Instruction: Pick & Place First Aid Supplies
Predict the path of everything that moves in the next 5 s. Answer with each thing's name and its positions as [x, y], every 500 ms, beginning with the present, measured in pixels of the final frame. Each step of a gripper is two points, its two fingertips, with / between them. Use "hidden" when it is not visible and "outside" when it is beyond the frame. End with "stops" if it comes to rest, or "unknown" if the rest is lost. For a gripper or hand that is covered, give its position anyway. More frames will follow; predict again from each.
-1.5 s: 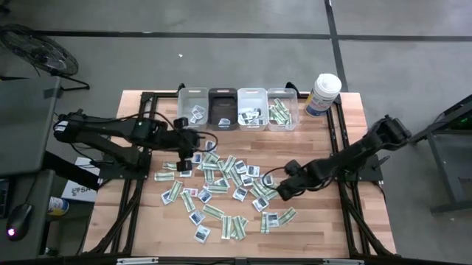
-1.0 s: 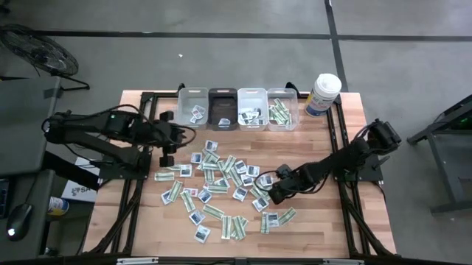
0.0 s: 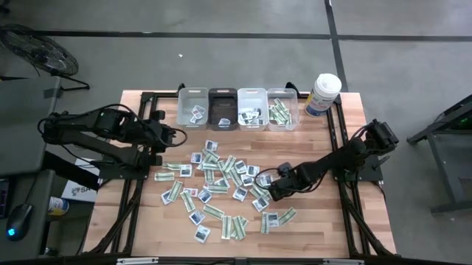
green and white wrapped bandage: [271, 194] hidden hidden hidden hidden [282, 110] stops
robot's right gripper: [285, 186]/[287, 185] [289, 184]/[289, 184] [292, 166]/[292, 166] [292, 134]/[292, 134] [289, 106]/[289, 106] [282, 102]/[282, 102] [283, 102]/[283, 102] [283, 106]/[284, 102] [282, 110]/[286, 106] [273, 132]/[277, 128] [277, 157]/[281, 154]

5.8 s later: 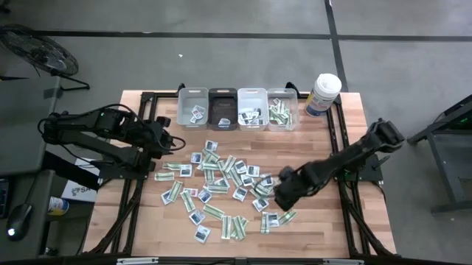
green and white wrapped bandage: [287, 216] hidden hidden hidden hidden hidden hidden hidden hidden [280, 113] [282, 109]
robot's left gripper: [176, 147]/[173, 153] [176, 147]/[173, 153] [175, 147]/[172, 154] [175, 148]/[172, 154] [175, 147]/[172, 154] [175, 147]/[172, 153] [176, 147]/[174, 153] [176, 145]/[174, 152] [181, 141]/[180, 147] [182, 135]/[182, 141] [183, 136]/[183, 143]
robot's right gripper: [291, 196]/[296, 192] [292, 211]/[297, 207] [294, 212]/[298, 207] [290, 215]/[293, 212] [291, 213]/[291, 213] [292, 203]/[292, 203] [291, 183]/[291, 183] [287, 149]/[287, 149] [287, 123]/[287, 123] [282, 102]/[282, 102] [282, 102]/[282, 102]

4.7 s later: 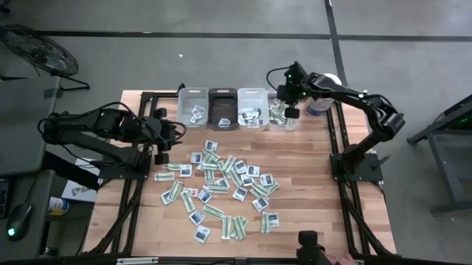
square white and navy wipe packet: [267, 180] [267, 180] [267, 180] [267, 180] [267, 180] [267, 180] hidden hidden hidden hidden [264, 171]
robot's left gripper: [182, 134]/[182, 141] [183, 136]/[183, 142] [183, 141]/[183, 148] [183, 151]/[180, 158] [181, 157]/[177, 163] [176, 157]/[172, 163] [170, 155]/[167, 161] stops
robot's right gripper: [282, 100]/[282, 100] [284, 101]/[284, 100] [282, 108]/[285, 101] [276, 140]/[280, 136] [273, 160]/[279, 156] [272, 172]/[278, 167] [270, 175]/[274, 169] [269, 180]/[273, 175] [268, 182]/[271, 178] [269, 179]/[270, 179] [271, 172]/[271, 172]

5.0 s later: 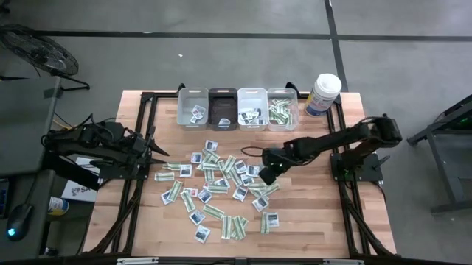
square white and navy wipe packet: [264, 171] [262, 154] [260, 128] [254, 109] [251, 110] hidden [249, 113] stops
robot's right gripper: [271, 172]/[271, 172] [269, 155]/[269, 155] [264, 131]/[264, 131] [259, 114]/[259, 114] [255, 115]/[255, 115] [254, 117]/[255, 117] [250, 117]/[256, 117] [250, 147]/[253, 144] [255, 172]/[256, 166] [261, 182]/[261, 174] [256, 186]/[257, 177]

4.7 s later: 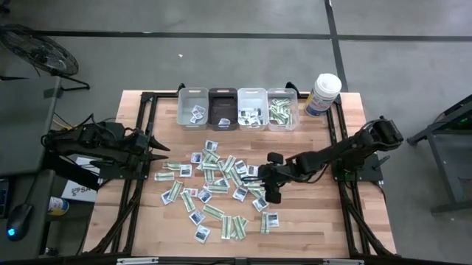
robot's right gripper: [260, 186]/[261, 177] [254, 181]/[255, 173] [256, 179]/[255, 171] [257, 178]/[257, 172] [262, 176]/[262, 171] [263, 172]/[263, 169] [262, 170]/[262, 170] [259, 167]/[259, 167] [259, 161]/[259, 161] [255, 141]/[255, 141] [257, 119]/[257, 119]

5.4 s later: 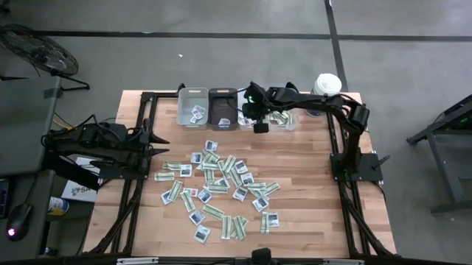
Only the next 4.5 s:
robot's left gripper: [170, 143]/[170, 150] [170, 143]/[170, 149] [170, 143]/[170, 149] [170, 145]/[170, 151] [169, 150]/[168, 157] [168, 158]/[166, 164] [167, 160]/[164, 166] stops
robot's right gripper: [251, 115]/[251, 115] [253, 116]/[253, 115] [253, 119]/[253, 114] [249, 123]/[252, 120] [244, 146]/[246, 143] [244, 162]/[245, 158] [239, 172]/[240, 164] [238, 176]/[238, 167] stops

